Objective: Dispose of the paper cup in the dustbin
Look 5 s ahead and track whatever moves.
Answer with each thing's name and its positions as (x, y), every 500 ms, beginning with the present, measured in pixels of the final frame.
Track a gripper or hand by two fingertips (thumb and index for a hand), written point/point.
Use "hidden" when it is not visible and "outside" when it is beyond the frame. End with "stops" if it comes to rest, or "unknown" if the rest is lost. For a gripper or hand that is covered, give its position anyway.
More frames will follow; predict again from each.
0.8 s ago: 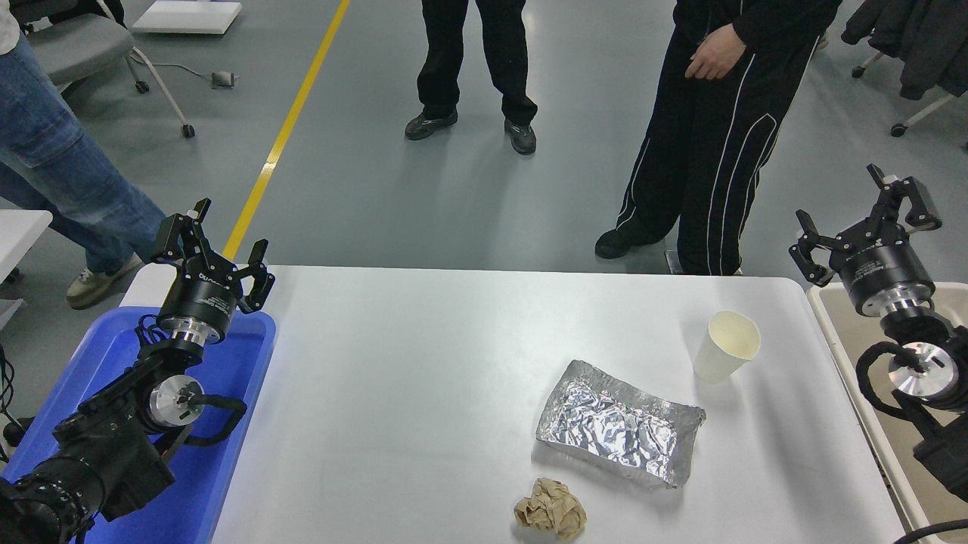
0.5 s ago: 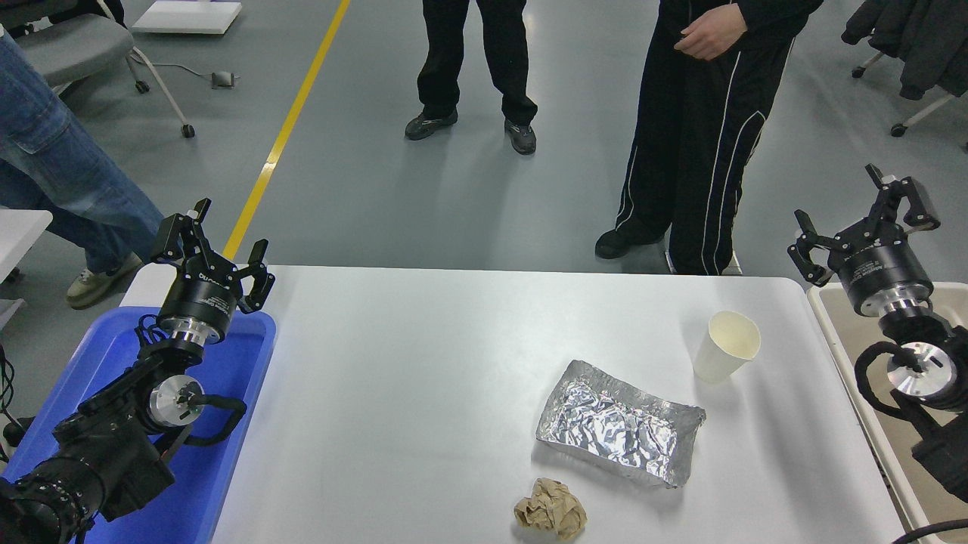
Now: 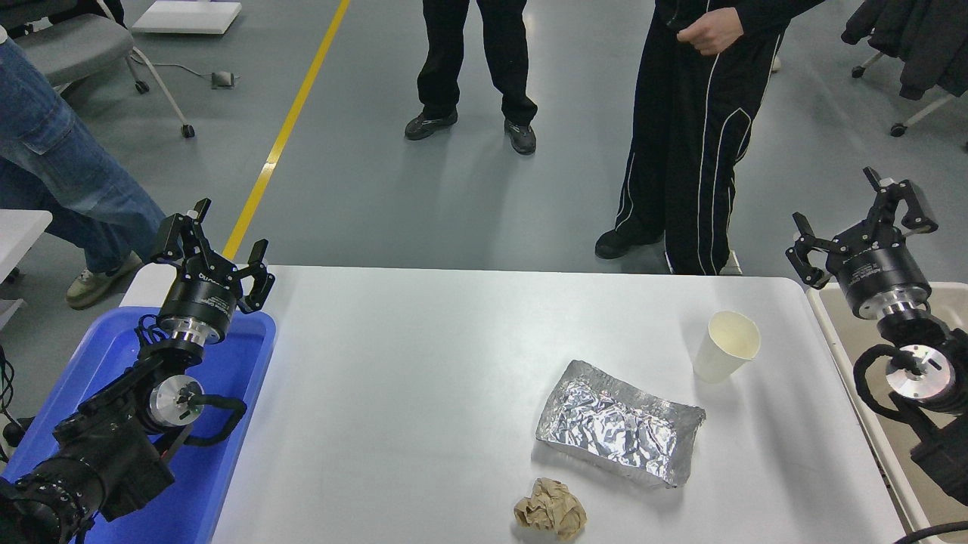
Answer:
left hand: outside (655, 11)/(650, 20) (711, 42)/(702, 59) (711, 35)/(705, 53) (708, 29)/(705, 47) (704, 26)/(701, 44) (691, 33)/(676, 54) outside outside (669, 12)/(665, 26) (675, 17)/(672, 32)
right hand: (679, 35)/(693, 45) (691, 45)/(682, 74) (806, 27)/(791, 42) (799, 23)/(785, 37) (783, 21)/(771, 33) (777, 15)/(768, 27) (771, 12)/(764, 24) (761, 8)/(753, 18) (762, 31)/(758, 43) (720, 32)/(717, 46) (729, 8)/(719, 17)
robot's right gripper: (871, 164)/(804, 205) (870, 169)/(803, 210) (879, 171)/(813, 213) (878, 164)/(818, 212) (835, 187)/(820, 244) (848, 178)/(869, 227) (793, 214)/(843, 234) (745, 282)/(798, 286) (732, 321)/(784, 323) (718, 330)/(767, 329) (725, 335)/(746, 334)

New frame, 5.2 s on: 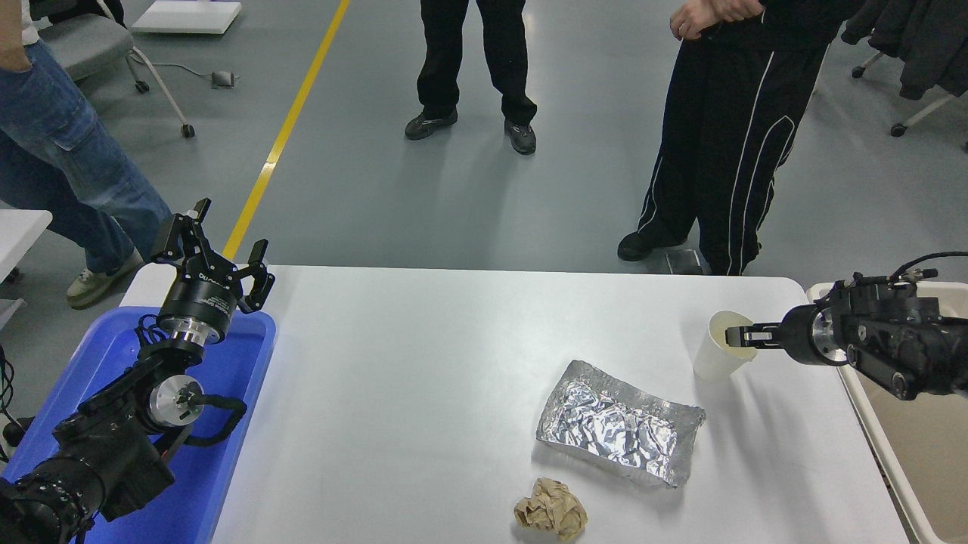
white paper cup: (724, 346) (726, 348) (735, 321) (807, 216) (859, 159) (964, 190) hidden hidden (959, 381) hidden hidden
left hand: (679, 20)/(676, 36) (742, 36)/(737, 53) (743, 35)/(738, 50) (738, 35)/(734, 50) (744, 32)/(740, 47) (749, 32)/(744, 48) stops
right hand: (761, 9)/(747, 17) (852, 20)/(834, 33) (852, 18)/(833, 30) (844, 18)/(827, 30) (842, 18)/(826, 29) (850, 18)/(833, 29) stops
robot's right gripper: (736, 338)/(736, 338) (738, 344)/(738, 344) (746, 317)/(746, 317) (824, 218)/(824, 218) (883, 157)/(883, 157) outside outside outside outside outside outside

